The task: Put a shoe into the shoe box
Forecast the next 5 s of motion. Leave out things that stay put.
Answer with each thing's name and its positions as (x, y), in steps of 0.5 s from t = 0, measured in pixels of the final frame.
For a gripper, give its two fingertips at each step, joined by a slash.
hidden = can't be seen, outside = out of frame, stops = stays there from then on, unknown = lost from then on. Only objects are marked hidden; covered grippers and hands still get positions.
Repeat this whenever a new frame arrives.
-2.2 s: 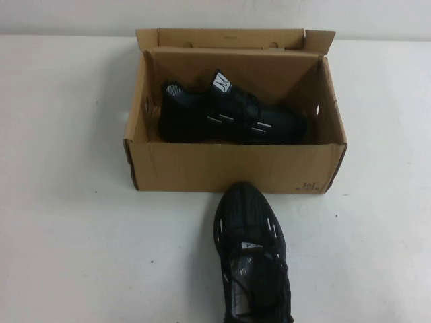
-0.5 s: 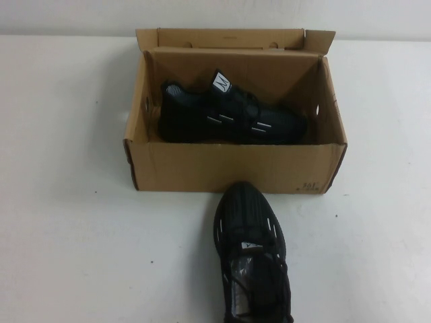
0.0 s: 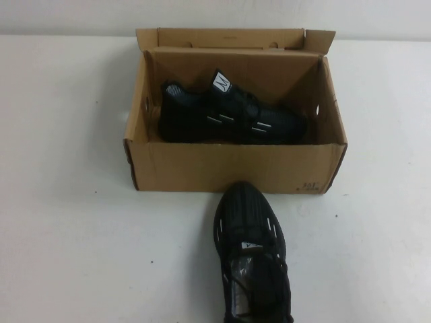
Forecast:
robot's left gripper: outside outside outside outside outside (29, 194)/(29, 194) (37, 194)/(37, 194) (37, 188)/(37, 188) (37, 188)/(37, 188) (38, 188)/(38, 188) (38, 194)/(38, 194)
robot's right gripper: outside outside outside outside outside (352, 160)/(352, 160) (300, 200)/(304, 199) (232, 247)/(255, 242) (213, 281)/(237, 278) (193, 253)/(219, 246) (197, 292)/(225, 281)

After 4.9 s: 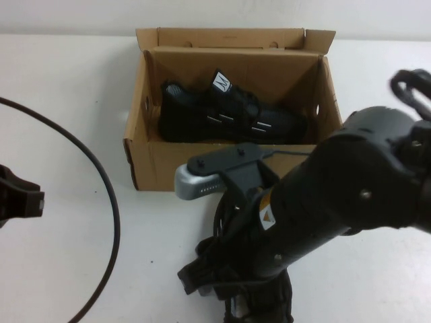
black sneaker: (253, 259) (253, 259) (253, 259) (251, 259) (262, 243) (282, 192) (330, 197) (340, 196) (336, 191) (319, 192) (317, 198)
robot's left gripper: (38, 194)/(38, 194) (37, 195)/(37, 195) (37, 195)/(37, 195) (37, 196)/(37, 196) (52, 205)/(52, 205) (151, 191)/(151, 191) (202, 159)/(202, 158) (207, 118)/(207, 117) (204, 171)/(219, 144) (233, 178)/(245, 155) (236, 171)/(240, 165)
robot's right gripper: (197, 288)/(225, 277) (210, 303)/(237, 293) (205, 306)/(230, 299) (223, 312)/(225, 311) (255, 260)/(256, 260) (324, 214)/(325, 213) (381, 228)/(381, 227) (391, 221)/(391, 220) (389, 219)/(389, 218) (349, 219)/(349, 218) (338, 214)/(343, 197)

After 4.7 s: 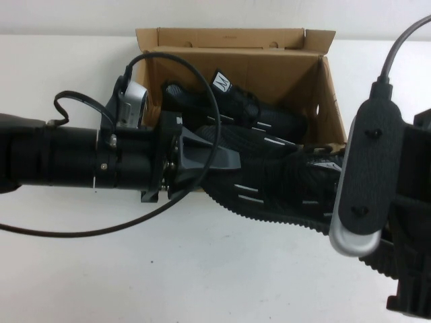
black sneaker: (315, 192) (318, 202) (309, 184) (304, 175) (307, 179) (307, 177) (302, 174) (296, 176) (302, 170) (282, 116) (256, 107)
robot's left gripper: (236, 170)/(240, 164) (237, 173)/(241, 167) (231, 154)/(236, 150) (220, 147)/(225, 143) (224, 149)/(229, 145) (225, 149)/(230, 145) (222, 147)/(227, 143) (219, 152)/(240, 133) (152, 119)/(176, 100) (131, 112)/(131, 111) (98, 104)/(98, 104)
robot's right gripper: (349, 221)/(350, 220) (324, 176)/(355, 119) (362, 113)/(424, 117) (303, 119)/(363, 145) (305, 122)/(362, 155) (264, 125)/(309, 160) (260, 152)/(276, 160) (267, 157)/(269, 158) (280, 130)/(282, 131) (275, 75)/(276, 76) (234, 68)/(235, 69)

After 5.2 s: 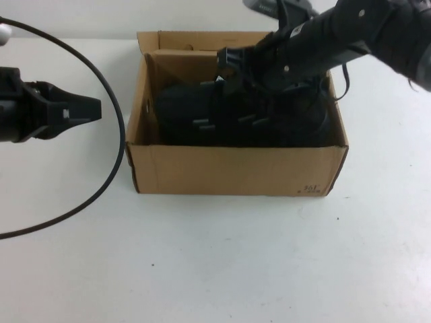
black sneaker: (244, 116) (230, 128) (224, 131) (222, 133) (219, 138) (218, 141) stops
brown cardboard shoe box: (237, 117) (230, 118) (225, 119) stops
black sneaker: (229, 119) (224, 120) (221, 121) stops
robot's left gripper: (98, 104)/(98, 104) (97, 105)/(98, 105) (97, 104)/(97, 104) (97, 104)/(97, 104) (97, 104)/(97, 104) (93, 111)/(93, 112) (12, 97)/(12, 97) outside outside outside outside
robot's right gripper: (227, 92)/(228, 92) (215, 126)/(216, 126) (208, 116)/(209, 117) (205, 125)/(206, 125) (209, 131)/(218, 134) (234, 87)/(259, 89) outside outside outside outside outside

